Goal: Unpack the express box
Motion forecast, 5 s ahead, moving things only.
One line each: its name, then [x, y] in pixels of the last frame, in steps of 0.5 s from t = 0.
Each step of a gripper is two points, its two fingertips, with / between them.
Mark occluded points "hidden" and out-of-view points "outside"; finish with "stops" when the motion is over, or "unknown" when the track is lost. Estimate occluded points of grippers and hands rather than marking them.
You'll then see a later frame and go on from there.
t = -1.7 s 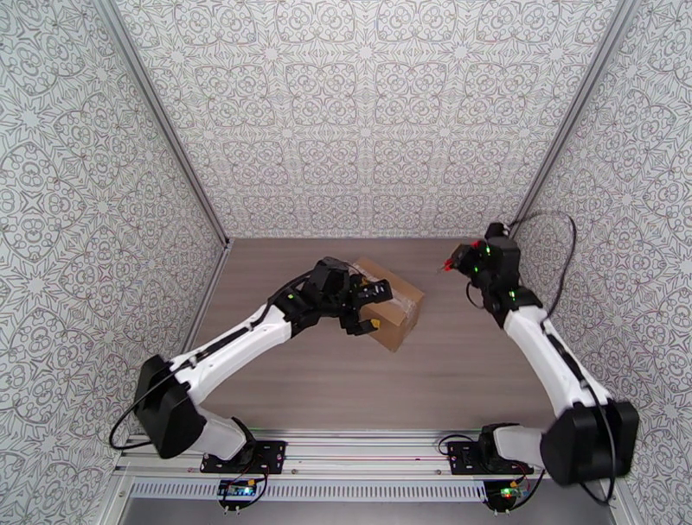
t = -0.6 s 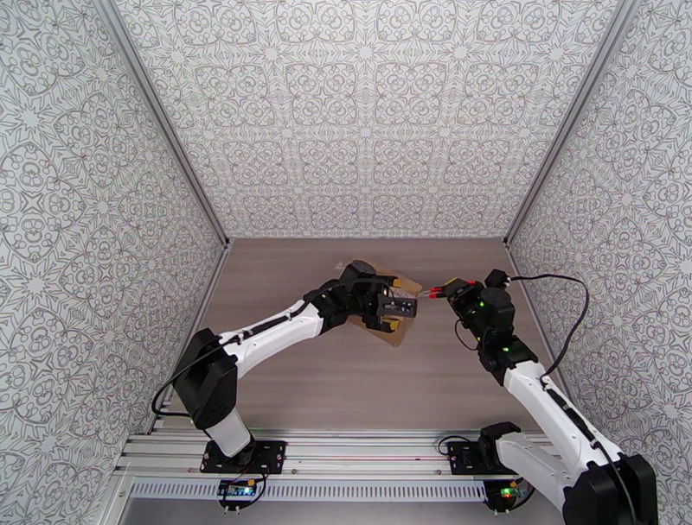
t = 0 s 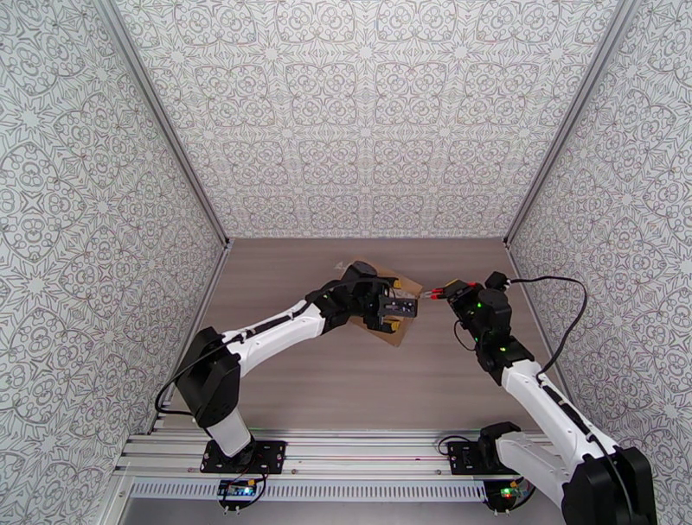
brown cardboard box: [382, 301] [380, 300] [379, 299] [373, 299] [366, 299] [361, 299] [360, 297] [360, 296] [361, 295] [360, 295] [354, 294]
red and black utility knife: [449, 292] [447, 289] [446, 287] [440, 282] [433, 277] [428, 274] [427, 276] [427, 280] [428, 286] [428, 289] [439, 294]
left gripper: [397, 325]/[399, 284] [398, 326]/[400, 285] [400, 327]/[402, 286] [394, 325]/[395, 284] [385, 322]/[387, 281] [383, 318]/[383, 279] [388, 315]/[386, 278] [392, 313]/[386, 278] [394, 312]/[387, 278] [394, 310]/[387, 276] [388, 309]/[382, 275]
right gripper: [444, 287]/[447, 295] [443, 285]/[446, 292] [442, 282]/[445, 290] [437, 278]/[439, 286] [430, 273]/[432, 281] [425, 270]/[427, 278] [424, 271]/[426, 279] [424, 276]/[426, 283] [425, 281]/[427, 289] [424, 285]/[426, 292] [434, 289]/[436, 297]

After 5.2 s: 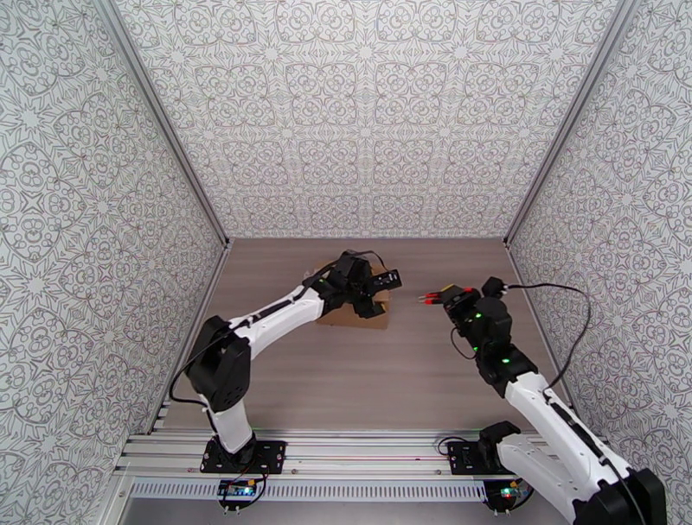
red and black utility knife: [447, 296] [442, 287] [437, 277] [434, 270] [435, 269] [433, 269] [422, 265] [407, 257] [344, 251] [268, 286] [281, 305]
left gripper: [385, 309]/[378, 274] [400, 296]/[391, 263] [415, 284]/[404, 252] [428, 279]/[418, 250] [432, 288]/[427, 265] [431, 284]/[428, 268] [420, 278]/[417, 267] [404, 270]/[401, 263] [343, 267]/[339, 262] [272, 297]/[265, 296] [287, 310]/[277, 310]
right gripper: [441, 291]/[443, 299] [437, 281]/[440, 290] [433, 272]/[436, 280] [430, 265]/[434, 273] [432, 266]/[436, 273] [431, 265]/[434, 274] [426, 260]/[436, 274] [422, 252]/[441, 272] [420, 250]/[439, 269] [415, 251]/[434, 267] [413, 259]/[430, 273]

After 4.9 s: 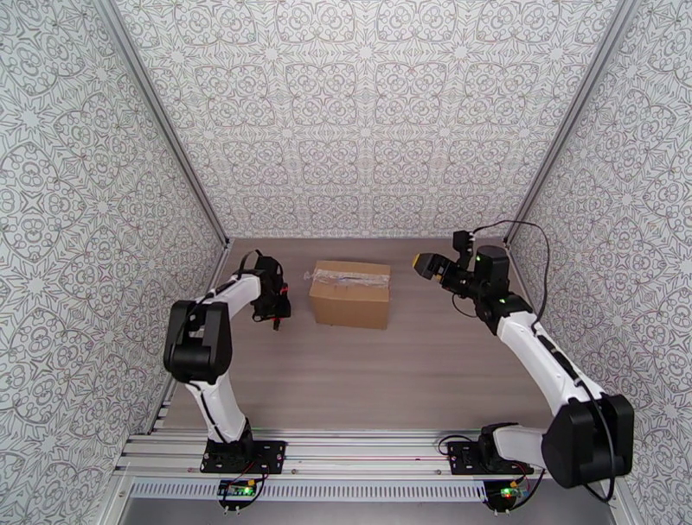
brown cardboard box: [350, 294] [350, 294] [350, 294] [350, 294] [353, 302] [351, 307] [349, 308] [345, 310] stops
left gripper: [285, 310]/[277, 310] [292, 310]/[278, 310] [295, 309]/[279, 309] [309, 317]/[303, 313] [323, 313]/[320, 307] [325, 302]/[323, 295] [333, 293]/[331, 288] [342, 299]/[340, 294] stops
right gripper: [415, 259]/[432, 274] [406, 257]/[419, 268] [391, 250]/[399, 258] [362, 255]/[367, 262] [365, 279]/[368, 285] [367, 290]/[369, 297] [357, 291]/[359, 297] [349, 297]/[352, 303] [348, 299]/[350, 306] stops

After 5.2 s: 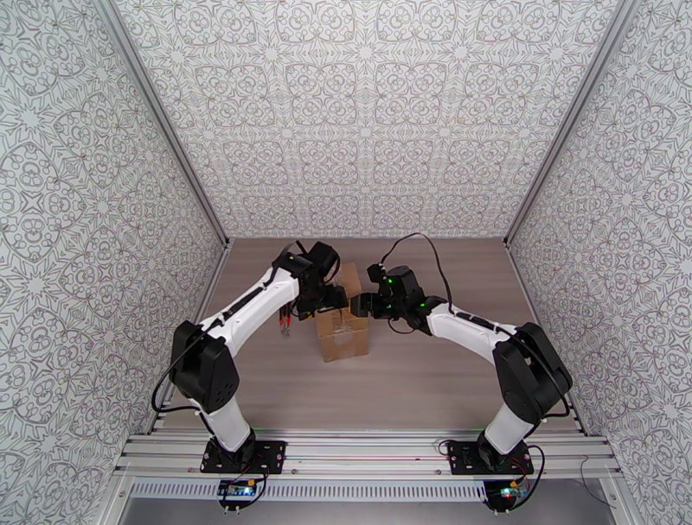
left gripper: [346, 301]/[344, 296] [343, 304]/[341, 298] [338, 301]/[336, 296] [330, 295]/[328, 290] [328, 294]/[326, 289] [328, 292]/[325, 286] [335, 287]/[332, 283] [342, 282]/[339, 279] stops
right gripper: [349, 304]/[351, 310] [348, 304]/[350, 311] [346, 305]/[349, 311] [345, 305]/[347, 311] [344, 292]/[346, 298] [347, 276]/[349, 283] [347, 282]/[349, 288] [346, 289]/[348, 296] stops

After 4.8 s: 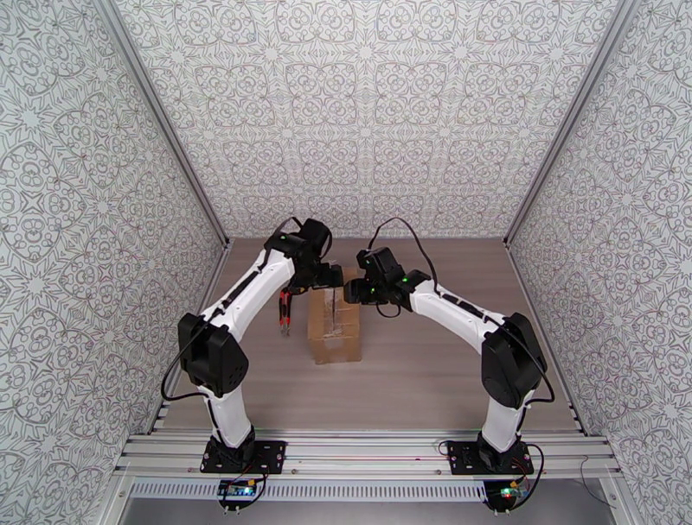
plush doll in striped shirt: hidden hidden hidden hidden hidden [325, 311] [322, 311] [321, 311] [330, 309] [337, 306] [337, 304]
left gripper: [342, 282]/[339, 277] [342, 286]/[339, 281] [342, 288]/[339, 284] [339, 288]/[336, 284] [336, 288]/[333, 284] [323, 287]/[321, 282] [316, 286]/[314, 280] [309, 283]/[307, 278] [308, 280]/[305, 275] stops
right gripper: [344, 289]/[346, 296] [345, 293]/[347, 300] [346, 296]/[348, 302] [344, 295]/[346, 302] [343, 295]/[345, 301] [343, 292]/[345, 298] [343, 291]/[346, 298] [342, 287]/[344, 293] [334, 289]/[337, 295] [328, 296]/[332, 301] [329, 299]/[334, 304]

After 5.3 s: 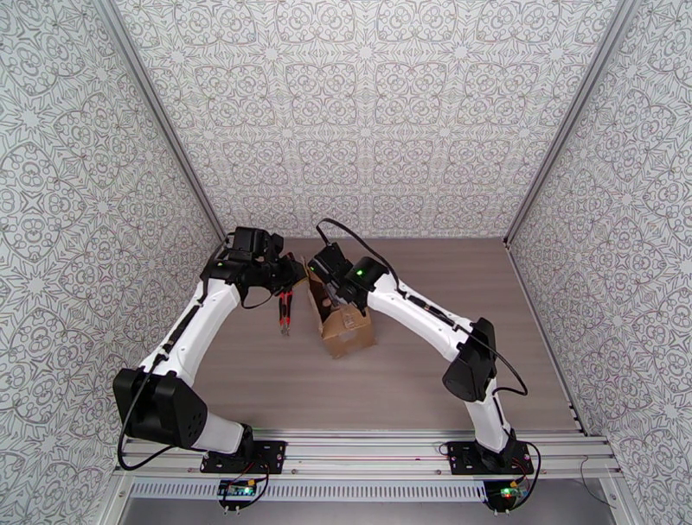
brown cardboard box: [341, 310] [339, 310] [339, 310] [339, 310] [338, 311] [337, 312] [337, 311] [337, 308] [337, 305] [339, 297] [341, 288]
plush doll in striped shirt: [337, 302] [337, 302] [337, 301] [336, 300] [337, 300] [337, 301] [337, 300] [336, 298] [336, 295] [339, 291] [342, 287]
left gripper: [306, 277]/[303, 271] [304, 277]/[301, 271] [303, 277]/[300, 271] [303, 277]/[300, 271] [303, 278]/[300, 272] [303, 279]/[300, 274] [304, 276]/[303, 271] [306, 272]/[305, 266] [309, 267]/[308, 262] [314, 264]/[313, 258] [319, 261]/[318, 255]
right gripper: [332, 299]/[336, 304] [331, 294]/[335, 299] [333, 295]/[337, 300] [334, 296]/[339, 301] [340, 293]/[344, 299] [349, 289]/[352, 296] [351, 282]/[354, 289] [353, 275]/[355, 281] [354, 269]/[356, 275] [358, 269]/[360, 275] [361, 268]/[363, 275]

